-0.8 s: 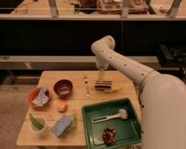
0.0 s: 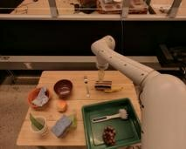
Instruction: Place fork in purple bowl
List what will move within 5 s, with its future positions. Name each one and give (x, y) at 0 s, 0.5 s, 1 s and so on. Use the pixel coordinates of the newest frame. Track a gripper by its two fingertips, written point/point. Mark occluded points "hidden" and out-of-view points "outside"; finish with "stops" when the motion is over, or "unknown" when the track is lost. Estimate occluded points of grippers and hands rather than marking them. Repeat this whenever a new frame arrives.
robot's right gripper: (101, 79)/(102, 64) (101, 79)/(102, 64) (101, 79)/(102, 64) (101, 80)/(100, 65) (102, 83)/(91, 70) (104, 85)/(87, 76) (102, 83)/(84, 77) (95, 78)/(77, 80) (94, 77)/(77, 80) (88, 79)/(73, 82) (90, 78)/(75, 81)

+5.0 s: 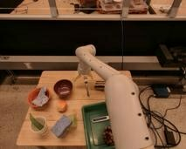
metal fork: (87, 86) (87, 86) (87, 86) (86, 86) (86, 87) (85, 87) (82, 84) (77, 80) (73, 76) (68, 79) (64, 81)
robot's right gripper: (90, 78)/(75, 81) (90, 80)/(74, 83) (89, 83)/(77, 84) (89, 83)/(78, 85) (88, 83)/(79, 85) (86, 84)/(81, 85) (87, 83)/(81, 84) (86, 76)/(80, 76) (76, 71)/(71, 72) (66, 75)/(60, 77) (65, 79)/(60, 82)

